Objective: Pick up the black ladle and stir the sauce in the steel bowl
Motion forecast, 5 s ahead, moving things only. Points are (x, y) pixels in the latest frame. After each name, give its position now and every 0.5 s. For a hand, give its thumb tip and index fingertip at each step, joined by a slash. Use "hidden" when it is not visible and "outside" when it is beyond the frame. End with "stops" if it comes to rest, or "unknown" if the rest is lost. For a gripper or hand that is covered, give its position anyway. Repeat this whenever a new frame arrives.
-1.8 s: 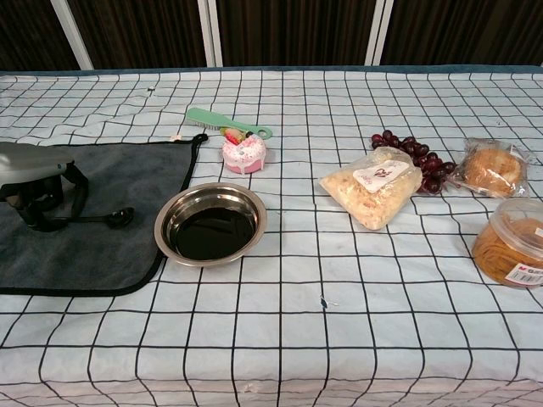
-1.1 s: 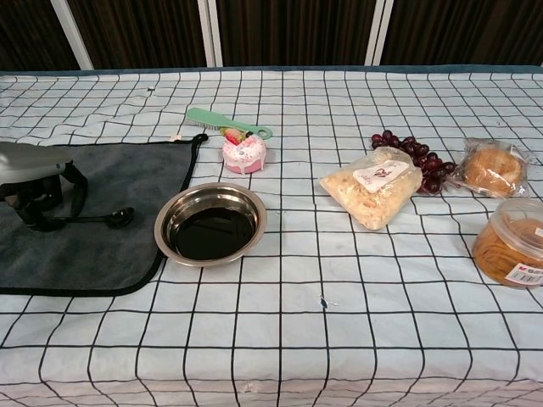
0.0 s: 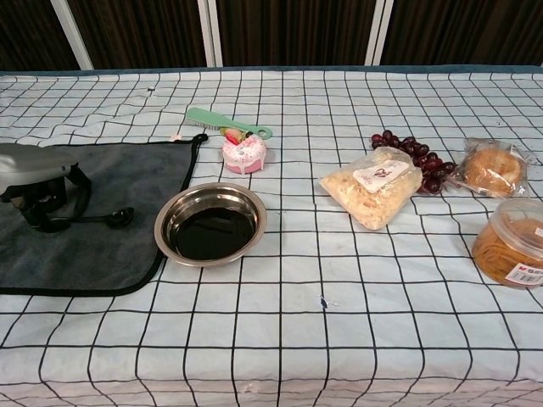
black ladle: (97, 218) (93, 219) (90, 219) (88, 217) (103, 192) (150, 148) (230, 144) (242, 167) (224, 186) (214, 189) (226, 187)
five-fingered robot hand: (68, 225)/(76, 216) (66, 223)/(74, 215) (65, 220)/(72, 213) (65, 214)/(72, 207) (79, 183)/(87, 177) (125, 133)/(133, 126) (206, 121)/(215, 115) (218, 140)/(229, 134) (204, 157)/(215, 152) (197, 158)/(209, 153) (213, 158)/(225, 154)

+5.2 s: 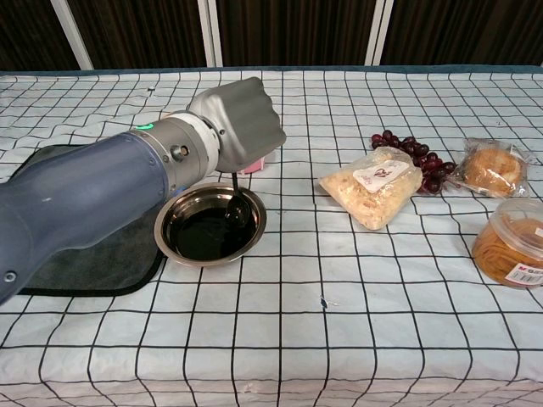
black ladle: (236, 188) (235, 205) (213, 209) (210, 197) (241, 206) (221, 212) (210, 194) (243, 203) (217, 212) (215, 206) (215, 205)
five-fingered robot hand: (226, 161)/(237, 156) (230, 176)/(241, 171) (207, 181)/(219, 176) (202, 169)/(214, 164) (235, 178)/(247, 173) (216, 185)/(228, 180) (201, 165)/(213, 160) (239, 174)/(251, 169) (209, 181)/(222, 176) (209, 172)/(221, 167) (198, 162)/(230, 144)

